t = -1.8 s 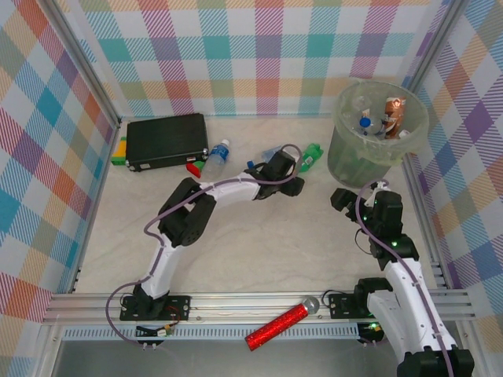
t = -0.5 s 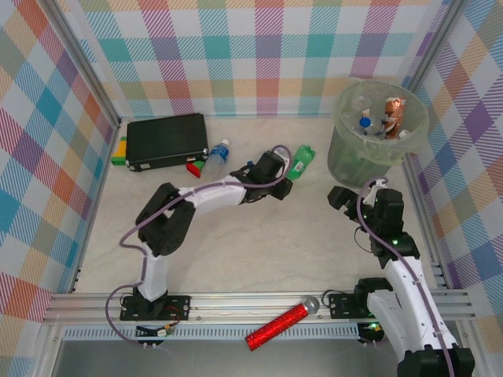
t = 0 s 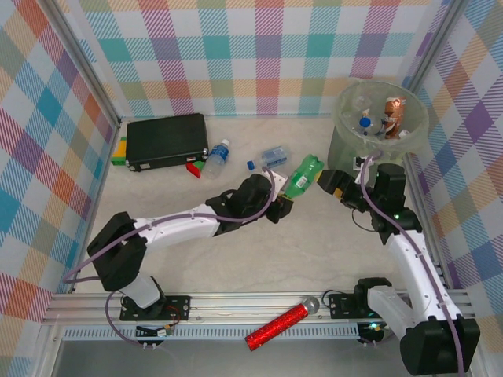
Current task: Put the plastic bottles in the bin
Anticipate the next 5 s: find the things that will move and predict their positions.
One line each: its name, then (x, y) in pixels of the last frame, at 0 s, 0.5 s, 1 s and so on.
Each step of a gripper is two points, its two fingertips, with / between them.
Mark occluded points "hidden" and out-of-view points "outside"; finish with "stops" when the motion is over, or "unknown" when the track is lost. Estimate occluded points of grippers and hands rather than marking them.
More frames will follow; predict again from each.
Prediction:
green plastic bottle: (302, 177) (305, 185) (303, 185) (302, 184) (336, 135) hidden hidden (373, 93) (367, 100) (360, 112) (360, 116)
robot's left gripper: (285, 199)/(291, 202) (290, 206)/(296, 210) (288, 207)/(294, 212) (281, 202)/(296, 215) (238, 193)/(265, 207) (228, 200)/(256, 212) stops
robot's right gripper: (316, 177)/(329, 186) (308, 177)/(315, 185) (305, 173)/(313, 182) (304, 173)/(310, 179) (332, 129)/(344, 134) (359, 87)/(377, 92) (369, 75)/(385, 80) (370, 80)/(384, 87) (365, 81)/(380, 87) (351, 101)/(366, 107) (350, 107)/(366, 114)

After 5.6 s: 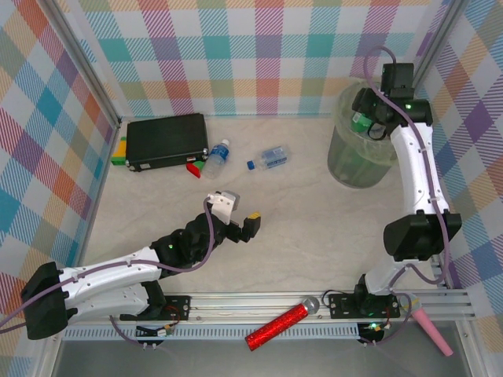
robot's left gripper: (229, 200)/(257, 213) (229, 200)/(257, 213) (230, 200)/(257, 213) (230, 201)/(257, 214) (231, 202)/(258, 215) (230, 201)/(257, 213) (224, 181)/(252, 186) (228, 168)/(253, 169) (237, 160)/(261, 159) (246, 168)/(267, 168) (246, 164)/(268, 165)
robot's right gripper: (361, 103)/(378, 110) (351, 116)/(372, 125) (367, 99)/(382, 105) (362, 120)/(373, 124) (365, 103)/(384, 112) (334, 128)/(362, 137) (302, 179)/(324, 183) (297, 191)/(316, 194) stops

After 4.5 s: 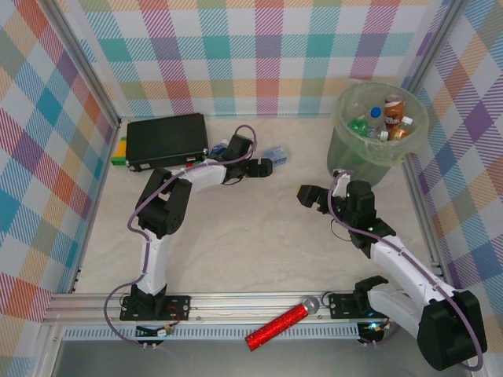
clear bottle with blue cap and pale label: (270, 159) (270, 159) (273, 157) (274, 157) (276, 157) (281, 160) (284, 162) (284, 162) (277, 165) (278, 167) (273, 178)
robot's left gripper: (246, 168)/(267, 168) (246, 164)/(268, 165) (253, 169)/(272, 173) (251, 173)/(273, 180) (253, 160)/(275, 170) (261, 172)/(279, 181) (265, 173)/(277, 180) (267, 175)/(275, 180) (262, 180)/(268, 183) (262, 189)/(269, 192) (257, 199)/(264, 204)
robot's right gripper: (299, 189)/(318, 193) (299, 189)/(318, 193) (299, 189)/(318, 193) (300, 188)/(319, 193) (300, 189)/(319, 194) (299, 189)/(319, 195) (301, 190)/(320, 195) (301, 190)/(320, 195) (301, 190)/(320, 196) (296, 179)/(314, 184) (281, 164)/(292, 170)

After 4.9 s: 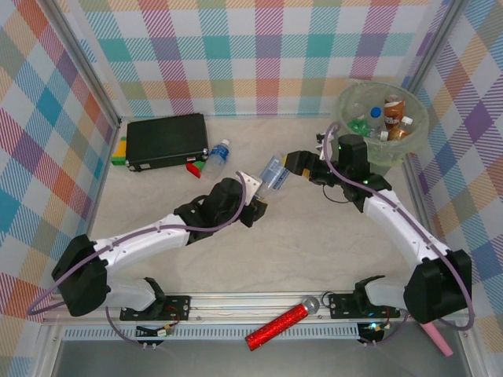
clear bottle with blue cap and pale label: (273, 177) (273, 181) (273, 182) (282, 168) (316, 137) (338, 118) (348, 110) (357, 102) (359, 108) (359, 119) (354, 119)
robot's left gripper: (258, 199)/(264, 203) (260, 202)/(266, 207) (256, 201)/(270, 211) (227, 193)/(254, 205) (213, 194)/(243, 201) (223, 193)/(251, 202) (225, 193)/(253, 201) (228, 194)/(256, 203) stops
robot's right gripper: (283, 162)/(295, 168) (278, 168)/(287, 175) (278, 171)/(284, 176) (285, 160)/(294, 163) (311, 132)/(325, 134) (362, 88)/(380, 93) (373, 75)/(389, 82) (361, 85)/(375, 92) (361, 86)/(377, 93) (354, 105)/(370, 111) (347, 110)/(364, 116)

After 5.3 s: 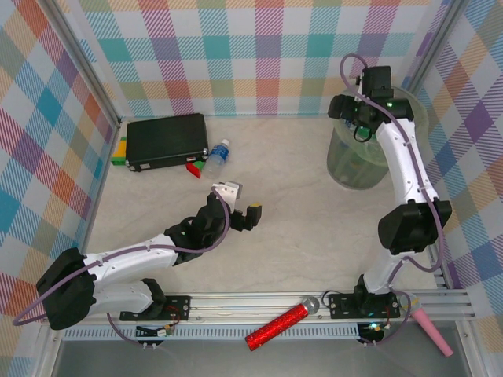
green plastic bottle: (367, 132) (369, 132) hidden hidden hidden hidden hidden hidden (399, 130) stops
clear bottle with blue cap and pale label: (351, 115) (351, 112) (353, 117) (355, 121) stops
robot's left gripper: (229, 195)/(257, 204) (230, 195)/(257, 205) (230, 195)/(257, 205) (230, 196)/(257, 205) (230, 196)/(258, 205) (231, 196)/(258, 206) (231, 198)/(258, 207) (224, 195)/(252, 203) (201, 186)/(229, 187) (189, 173)/(216, 170) (190, 159)/(216, 158)
robot's right gripper: (337, 109)/(362, 115) (351, 88)/(372, 94) (348, 96)/(367, 101) (351, 108)/(369, 113) (359, 110)/(376, 116) (353, 110)/(371, 117) (354, 106)/(376, 114) (340, 120)/(371, 127) (302, 169)/(328, 170) (284, 188)/(307, 188) (282, 190)/(304, 191)

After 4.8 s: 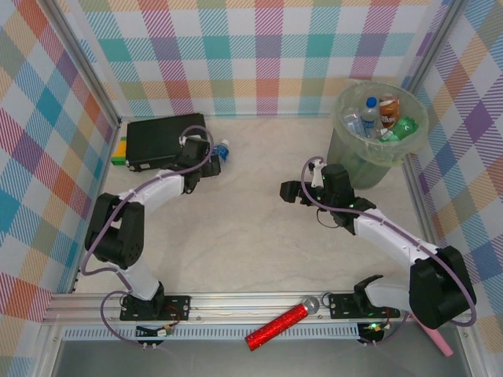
clear bottle with white cap and blue label: (217, 159) (218, 159) (219, 159) (224, 160) (248, 169) (265, 186) (279, 180) (314, 156) (348, 132) (372, 118) (376, 119)
robot's left gripper: (185, 166)/(211, 162) (200, 167)/(222, 169) (209, 170)/(227, 172) (213, 174)/(228, 176) (239, 187)/(254, 192) (252, 199)/(265, 208) (257, 206)/(269, 217) (250, 199)/(272, 217) (228, 189)/(255, 201) (225, 192)/(252, 202) (224, 192)/(251, 202)
robot's right gripper: (282, 188)/(304, 189) (283, 189)/(304, 191) (283, 189)/(305, 190) (283, 189)/(305, 191) (279, 181)/(294, 183) (271, 168)/(281, 171) (271, 170)/(278, 172) (279, 165)/(284, 166) (349, 117)/(356, 119) (400, 78)/(409, 81) (387, 93)/(396, 95)

